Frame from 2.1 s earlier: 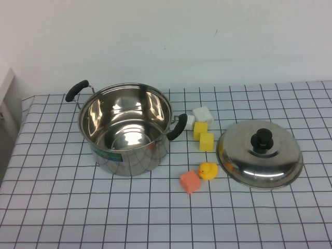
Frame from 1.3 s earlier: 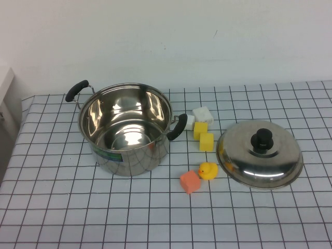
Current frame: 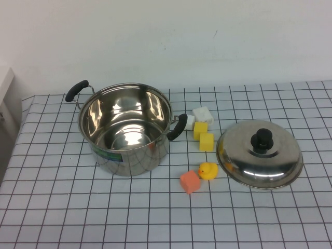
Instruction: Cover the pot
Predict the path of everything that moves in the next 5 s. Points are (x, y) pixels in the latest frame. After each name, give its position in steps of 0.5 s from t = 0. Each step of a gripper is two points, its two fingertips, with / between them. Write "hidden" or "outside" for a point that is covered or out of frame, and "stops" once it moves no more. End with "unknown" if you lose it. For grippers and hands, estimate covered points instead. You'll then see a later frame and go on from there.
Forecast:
steel pot lid with black knob: (260, 154) (260, 154) (260, 154) (260, 154) (260, 154) (260, 154) (266, 156) (264, 101) (220, 94) (167, 103) (125, 111)
robot's right gripper: outside outside (299, 87)/outside (256, 95)/(288, 89) (253, 118)/(280, 119) (250, 134)/(273, 134) (259, 133)/(273, 133) (269, 72)/(287, 70) (164, 57)/(179, 51) (115, 78)/(128, 71) (112, 90)/(125, 83)

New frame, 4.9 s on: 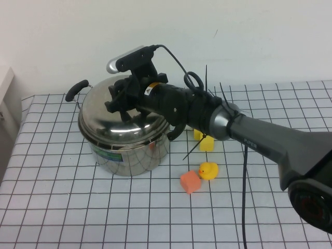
robot's right gripper: (112, 89)/(125, 82) (112, 88)/(125, 81) (114, 92)/(126, 85) (113, 92)/(126, 85) (114, 95)/(127, 89) (103, 67)/(125, 57) (181, 26)/(182, 26) (312, 114)/(312, 114) outside outside outside

